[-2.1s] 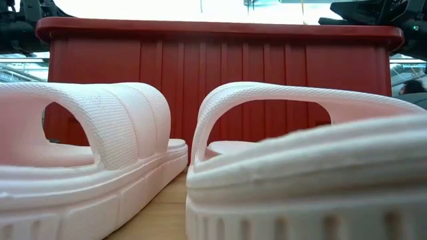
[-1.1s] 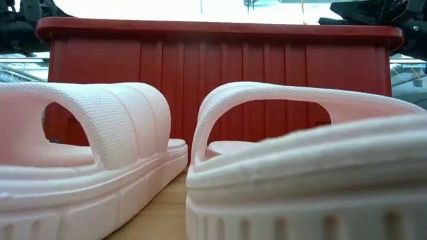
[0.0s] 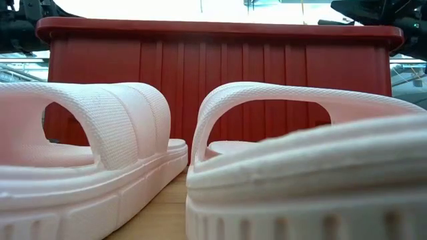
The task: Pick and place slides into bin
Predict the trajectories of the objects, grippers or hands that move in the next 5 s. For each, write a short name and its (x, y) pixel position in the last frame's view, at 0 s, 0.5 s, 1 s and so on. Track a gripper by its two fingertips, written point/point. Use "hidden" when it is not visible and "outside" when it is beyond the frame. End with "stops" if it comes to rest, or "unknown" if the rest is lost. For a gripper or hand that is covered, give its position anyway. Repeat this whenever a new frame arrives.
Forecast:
left gripper: (83, 20)/(77, 29) (88, 12)/(79, 24) (93, 3)/(81, 19) (80, 1)/(71, 13) (84, 2)/(78, 5) (86, 2)/(81, 2) (87, 3)/(82, 4) stops
right gripper: (318, 22)/(331, 5) (329, 29)/(338, 15) (339, 37)/(346, 24) (339, 22)/(345, 20) outside outside outside outside outside outside outside

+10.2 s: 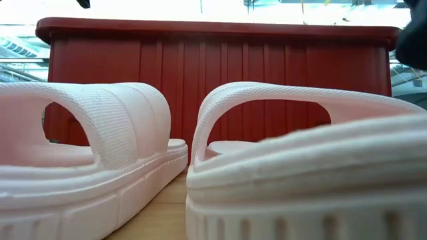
left gripper: (89, 7)/(84, 8) (89, 7)/(84, 8) (89, 8)/(84, 8) (89, 8)/(84, 9) (87, 10)/(81, 10) (84, 11)/(79, 11) (82, 13)/(77, 12) stops
right gripper: outside outside outside outside outside outside outside (284, 50)/(294, 50) (276, 69)/(286, 69) (273, 81)/(283, 81) (270, 90)/(280, 90)

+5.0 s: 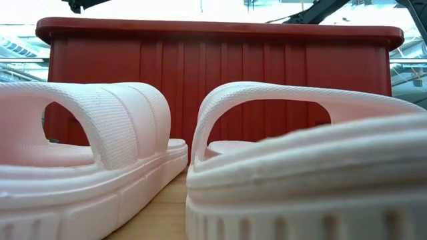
left gripper: (80, 13)/(75, 12) (80, 13)/(75, 12) (80, 13)/(75, 12) (80, 13)/(75, 12) (80, 13)/(75, 12) (80, 13)/(75, 12) (80, 13)/(75, 12) (80, 14)/(74, 14) (80, 15)/(74, 15) (80, 19)/(73, 19) (80, 22)/(73, 22)
right gripper: (270, 90)/(280, 90) (275, 93)/(285, 93) (272, 91)/(284, 91) (268, 89)/(285, 89) (264, 88)/(287, 88) (262, 88)/(286, 88) (255, 80)/(278, 80) (248, 69)/(270, 69) (246, 44)/(262, 44) (249, 15)/(257, 17) (246, 21)/(252, 22)

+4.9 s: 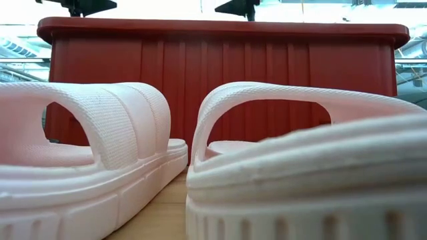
black slide sandal: (417, 127) (417, 127) (417, 127) (417, 127) (417, 127) (417, 127) (417, 127) (417, 127) (417, 127) (405, 100) (389, 67)
right gripper: (247, 21)/(254, 23) (240, 21)/(247, 21) outside outside outside outside outside (407, 110)/(424, 107) (408, 115)/(424, 112) outside outside

